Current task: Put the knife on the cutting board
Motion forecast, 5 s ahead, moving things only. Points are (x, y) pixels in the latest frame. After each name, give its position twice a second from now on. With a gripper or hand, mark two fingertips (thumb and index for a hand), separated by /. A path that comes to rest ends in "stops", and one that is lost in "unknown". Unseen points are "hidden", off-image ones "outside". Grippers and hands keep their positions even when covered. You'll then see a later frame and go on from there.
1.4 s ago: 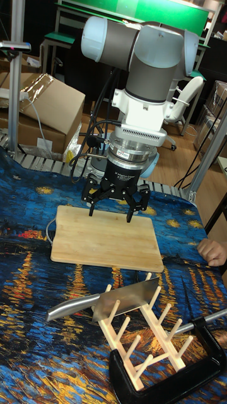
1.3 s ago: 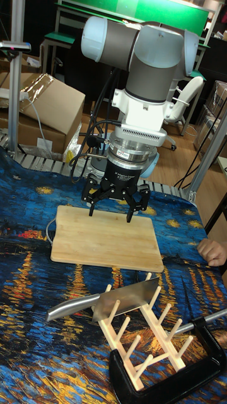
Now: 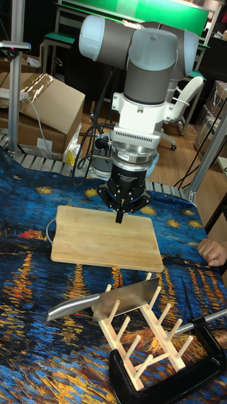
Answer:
black two-finger gripper: (117, 222)/(120, 223) (113, 223)/(117, 224) (110, 224)/(113, 225) (107, 225)/(110, 226) (105, 224)/(110, 225) (104, 223)/(111, 225) (103, 223)/(111, 225) (102, 225)/(109, 226) (102, 226)/(107, 227) (103, 229)/(117, 232) (105, 233)/(129, 237)

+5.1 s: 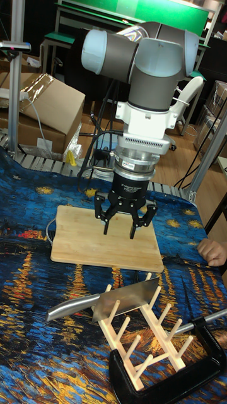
black two-finger gripper: (105, 234)/(132, 239) (108, 236)/(134, 239) (110, 237)/(137, 240) (110, 238)/(139, 242) (111, 239)/(141, 244) (111, 241)/(143, 247) (112, 246)/(144, 254) (114, 252)/(144, 259) (115, 258)/(145, 265) (117, 266)/(147, 272) (120, 279)/(151, 284)

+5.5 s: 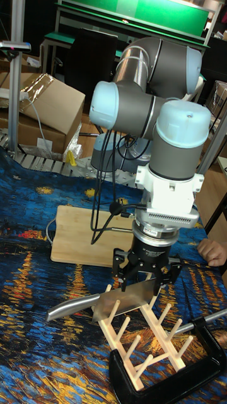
black two-finger gripper: (123, 291)/(155, 295) (118, 289)/(149, 294) (113, 287)/(142, 293) (113, 287)/(141, 293) (114, 287)/(141, 294) (114, 289)/(138, 295) (113, 293)/(130, 300) (112, 296)/(123, 302) (117, 294)/(123, 297) (118, 292)/(124, 295) (115, 288)/(126, 295)

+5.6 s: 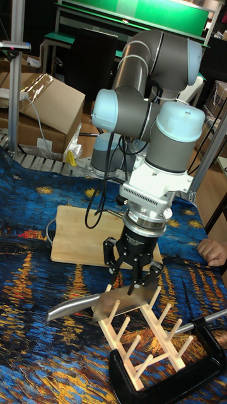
steel cleaver knife: (108, 302) (108, 302) (108, 302) (108, 302) (108, 304) (107, 307) (108, 308) (110, 311) stops
wooden peg rack: (143, 334) (143, 334) (143, 334) (143, 333) (145, 330) (146, 326) (148, 326) (152, 326) stops
black C-clamp: (176, 364) (176, 364) (176, 364) (176, 363) (179, 357) (182, 351) (184, 349) (186, 348) stops
black two-finger gripper: (111, 285)/(129, 295) (109, 286)/(126, 297) (107, 288)/(122, 299) (106, 290)/(119, 300) (108, 291)/(118, 299) (110, 293)/(117, 298) (112, 294)/(118, 299) (114, 296)/(120, 300) (115, 295)/(124, 300) (116, 293)/(129, 299) (116, 291)/(133, 299)
human hand: (209, 264)/(209, 258) (209, 264)/(209, 258) (209, 264)/(209, 258) (210, 264)/(209, 259) (212, 264)/(209, 262) (215, 265)/(208, 266) (216, 268)/(209, 268) (218, 273)/(211, 269) stops

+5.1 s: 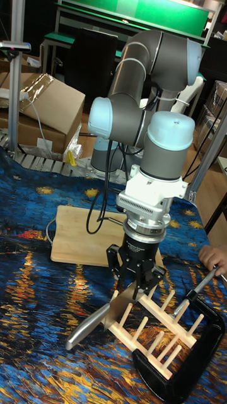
steel cleaver knife: (108, 311) (110, 316) (112, 321) (114, 321) (117, 322) (120, 322) (129, 310) (138, 299) (146, 294) (154, 294) (146, 276)
wooden peg rack: (151, 326) (151, 326) (150, 326) (152, 328) (153, 329) (154, 331) stops
black C-clamp: (186, 349) (186, 349) (186, 349) (187, 350) (189, 351) (190, 352) stops
black two-finger gripper: (116, 291)/(134, 299) (122, 294)/(132, 299) (127, 297)/(130, 299) (130, 295)/(133, 297) (133, 294)/(137, 296) (137, 292)/(140, 294) (142, 278)/(146, 280) (147, 264)/(151, 266) (152, 258)/(156, 259) (157, 257)/(161, 259) (147, 243)/(151, 244)

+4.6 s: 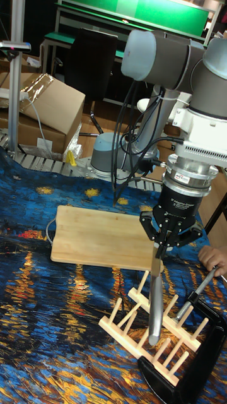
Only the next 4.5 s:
steel cleaver knife: (156, 294) (144, 271) (141, 269) (138, 265) (132, 250) (126, 235) (121, 230) (116, 230) (112, 229) (108, 228)
black two-finger gripper: (157, 257)/(161, 258) (145, 239)/(149, 240) (142, 238)/(146, 239) (139, 235)/(143, 236) (134, 221)/(138, 222) (129, 208)/(133, 209) (123, 204)/(127, 204) (119, 204)/(122, 205) (116, 202)/(119, 203) (112, 201)/(116, 201)

